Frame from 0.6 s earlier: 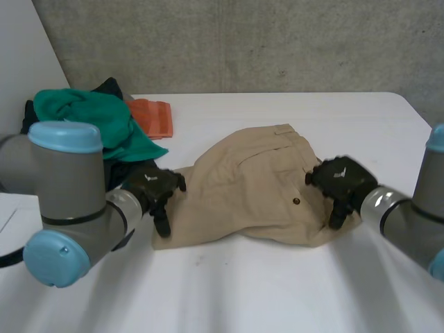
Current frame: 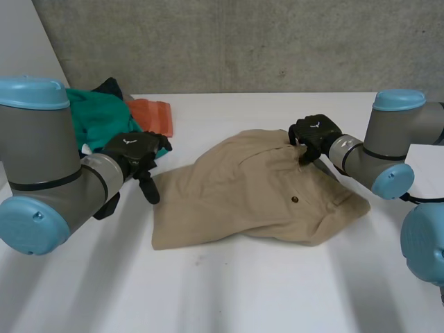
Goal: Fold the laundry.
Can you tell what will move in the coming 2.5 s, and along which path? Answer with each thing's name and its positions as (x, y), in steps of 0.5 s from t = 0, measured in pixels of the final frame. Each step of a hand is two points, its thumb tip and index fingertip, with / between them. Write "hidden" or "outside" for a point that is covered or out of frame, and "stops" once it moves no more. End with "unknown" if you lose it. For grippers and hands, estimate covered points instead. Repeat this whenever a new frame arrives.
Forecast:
khaki shorts: (257, 194) (267, 171) (267, 157) (246, 38) (253, 179) (244, 205)
left black-gloved robot hand: (155, 201)/(170, 149) (162, 207)/(175, 158) (164, 140)/(168, 128) outside (162, 227)/(177, 211) (164, 200)/(194, 172)
right black-gloved robot hand: (303, 162)/(293, 144) (310, 79)/(303, 67) (330, 83)/(325, 68) outside (354, 219)/(343, 209) (359, 214)/(350, 198)

